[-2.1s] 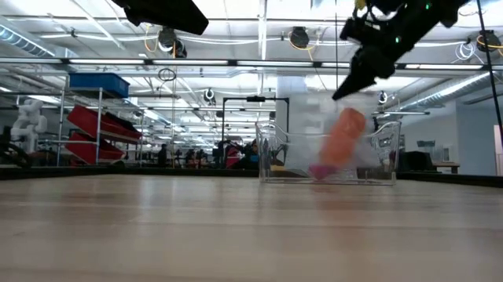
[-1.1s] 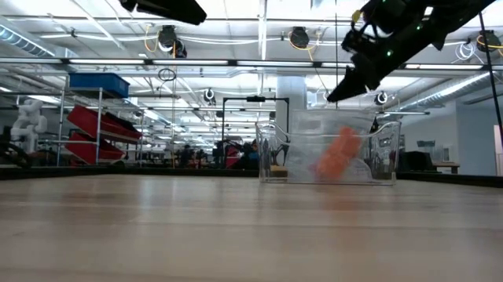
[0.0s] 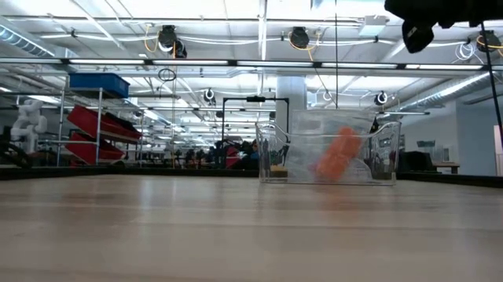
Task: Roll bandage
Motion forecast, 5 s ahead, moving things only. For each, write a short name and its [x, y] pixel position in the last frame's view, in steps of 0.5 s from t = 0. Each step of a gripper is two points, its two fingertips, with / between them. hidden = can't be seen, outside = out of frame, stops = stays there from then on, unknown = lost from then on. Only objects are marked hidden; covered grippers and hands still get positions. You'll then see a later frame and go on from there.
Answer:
robot's left gripper: outside [224, 1]/outside [196, 13]/[195, 6] outside [166, 13]/[165, 7] [170, 40]/[168, 34] [186, 55]/[182, 50] [155, 48]/[151, 41] [141, 57]/[138, 51] [133, 70]/[129, 66] [119, 69]/[113, 64]
robot's right gripper: [386, 5]/[386, 6] [372, 43]/[372, 43] [362, 27]/[362, 27] [369, 8]/[369, 8] outside [395, 22]/[395, 22] [385, 31]/[385, 31] [393, 26]/[393, 26] [388, 45]/[388, 45] [388, 36]/[388, 36] [408, 17]/[408, 17]

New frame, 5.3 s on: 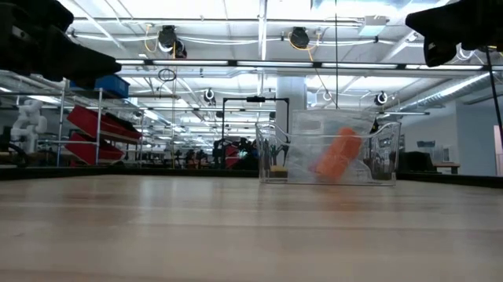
robot's right gripper: [409, 19]/[409, 19] [384, 37]/[384, 37] [393, 29]/[393, 29] [393, 49]/[393, 49] [393, 63]/[393, 63] [394, 60]/[394, 60] [394, 69]/[394, 69] stops

